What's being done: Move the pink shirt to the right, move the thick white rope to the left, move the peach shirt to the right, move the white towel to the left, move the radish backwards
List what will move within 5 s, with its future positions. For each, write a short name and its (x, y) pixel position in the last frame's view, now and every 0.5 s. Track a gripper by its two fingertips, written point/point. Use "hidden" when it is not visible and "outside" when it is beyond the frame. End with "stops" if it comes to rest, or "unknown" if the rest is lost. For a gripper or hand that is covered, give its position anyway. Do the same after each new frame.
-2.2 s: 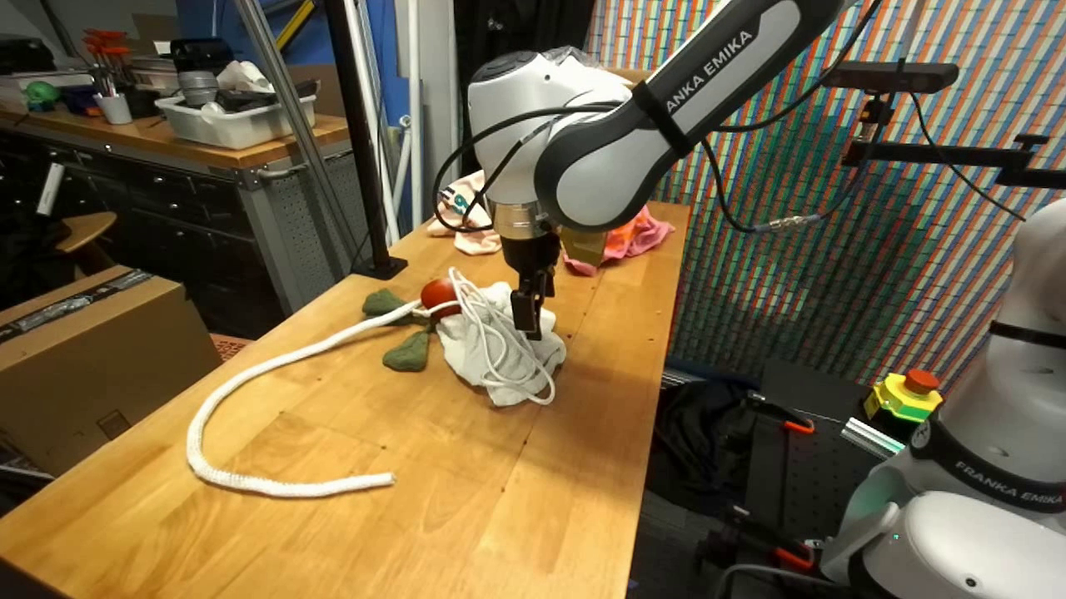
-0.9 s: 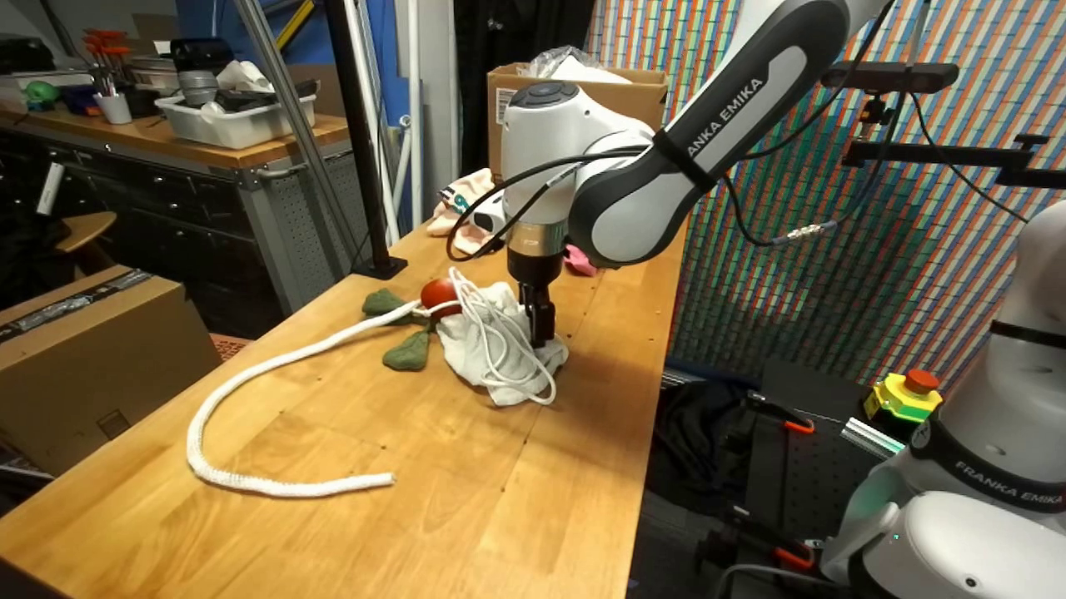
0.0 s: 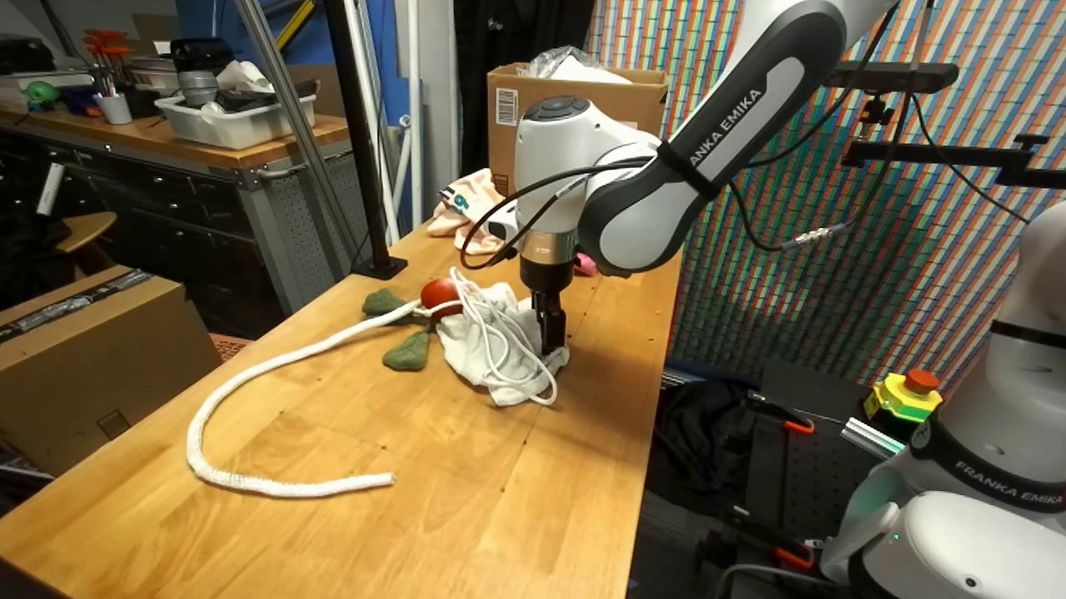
white towel: (500, 344) (503, 344) (508, 322) (514, 299) (517, 268) (511, 220) (492, 191) (458, 229) (453, 315) (502, 362) (541, 414)
thin white rope: (498, 339) (501, 339) (507, 324) (513, 307) (520, 296) (526, 301) stops
gripper: (536, 312)/(548, 351) (540, 317)/(548, 352) (540, 325)/(542, 338) (535, 279)/(535, 282) (550, 215)/(549, 218) (549, 159)/(547, 162) (520, 112)/(517, 115) (466, 143)/(464, 147) (454, 223)/(454, 227) (505, 256)/(508, 261) (551, 308)/(556, 313)

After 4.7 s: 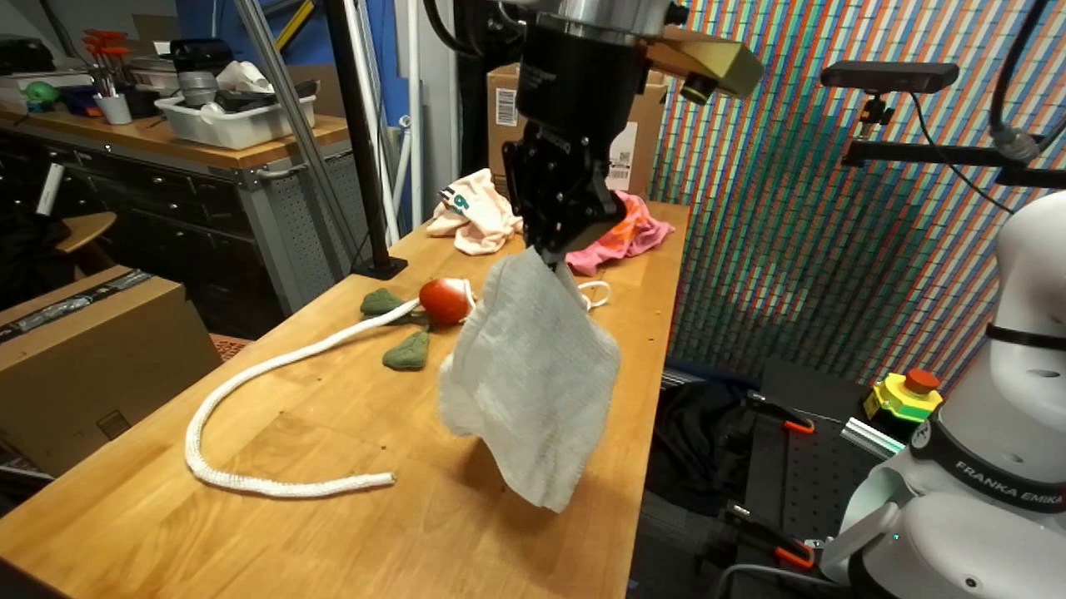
white towel: (530, 376) (552, 448) (543, 499) (537, 513) stops
gripper: (533, 272)/(537, 276) (559, 346)/(564, 350) (540, 418)/(544, 423) (534, 442)/(537, 450) (531, 394)/(550, 439) (493, 293)/(511, 354) (468, 230)/(471, 287) (457, 237)/(449, 287) (454, 253)/(441, 297) (454, 270)/(438, 311) (452, 279)/(438, 320)

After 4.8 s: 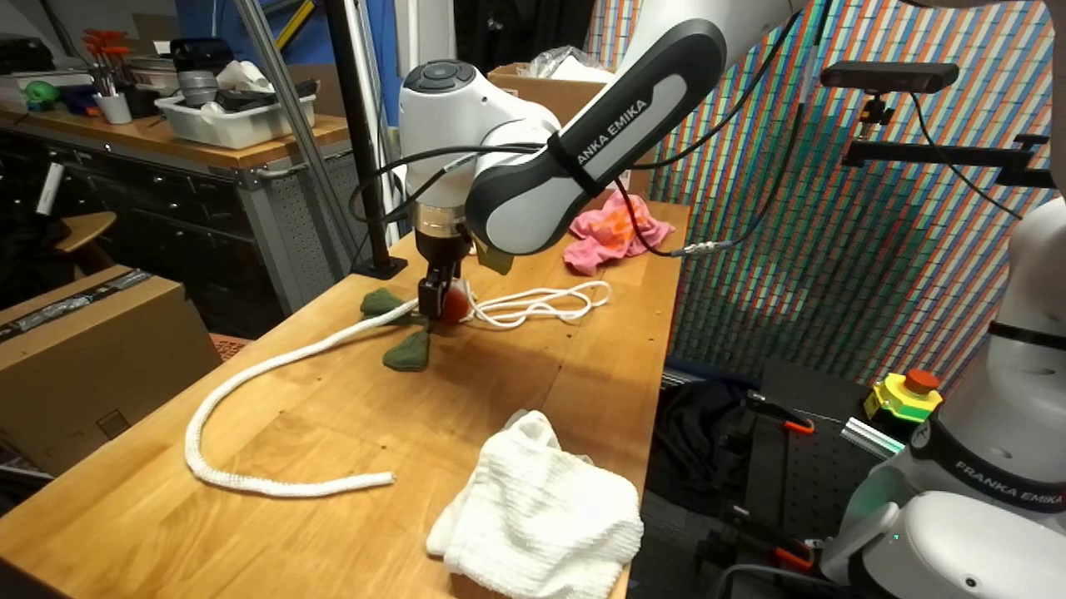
red plush radish with green leaves: (418, 318) (418, 318) (416, 320) (408, 328) (388, 348) (365, 372) (340, 404) (339, 395) (337, 385) (335, 373) (304, 318)
thick white rope: (278, 413) (278, 413) (277, 413) (269, 418) (248, 433) (222, 458) (188, 494) (184, 498) (180, 502) (176, 504) (176, 490)
gripper: (452, 277)/(437, 318) (451, 284)/(439, 318) (445, 297)/(441, 308) (439, 308)/(436, 315) (420, 330)/(417, 337) (400, 355)/(397, 362) (382, 387)/(379, 396) (393, 404)/(391, 414) (389, 370)/(387, 381) (359, 340)/(354, 350) (331, 280)/(325, 289)

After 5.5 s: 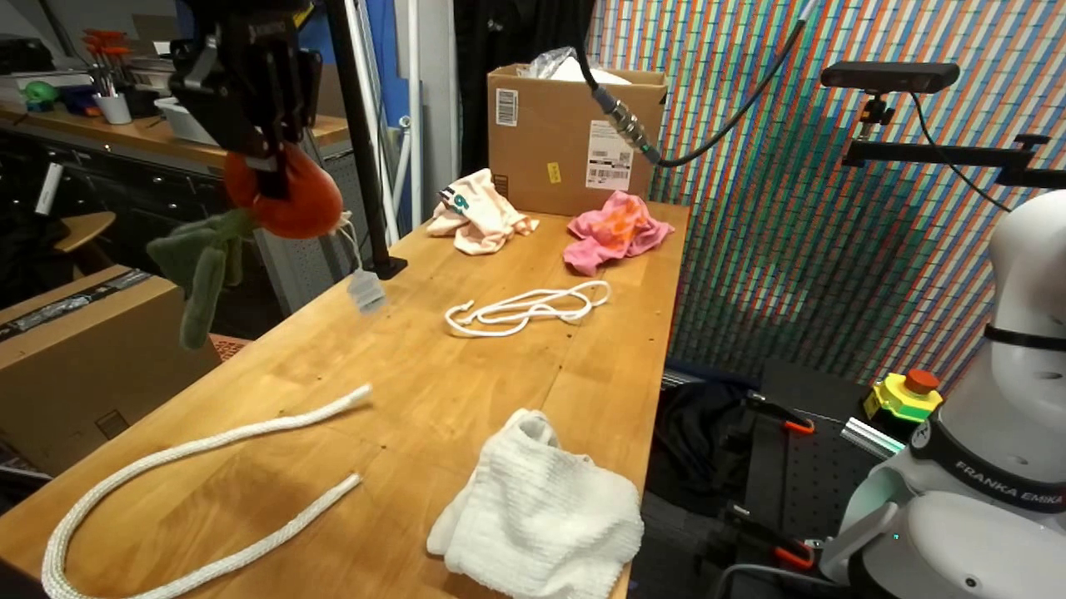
red plush radish with green leaves: (253, 226) (273, 224) (292, 222) (312, 232) (341, 280) (343, 306) (340, 310) stops
gripper: (292, 187)/(283, 195) (281, 140)/(272, 147) (312, 176)/(305, 183) (336, 207)/(330, 214) (358, 255)/(352, 261) (369, 284)/(363, 290) (372, 273)/(350, 297) (393, 217)/(361, 258) (468, 194)/(453, 238) (562, 203)/(561, 244) (626, 197)/(624, 234)

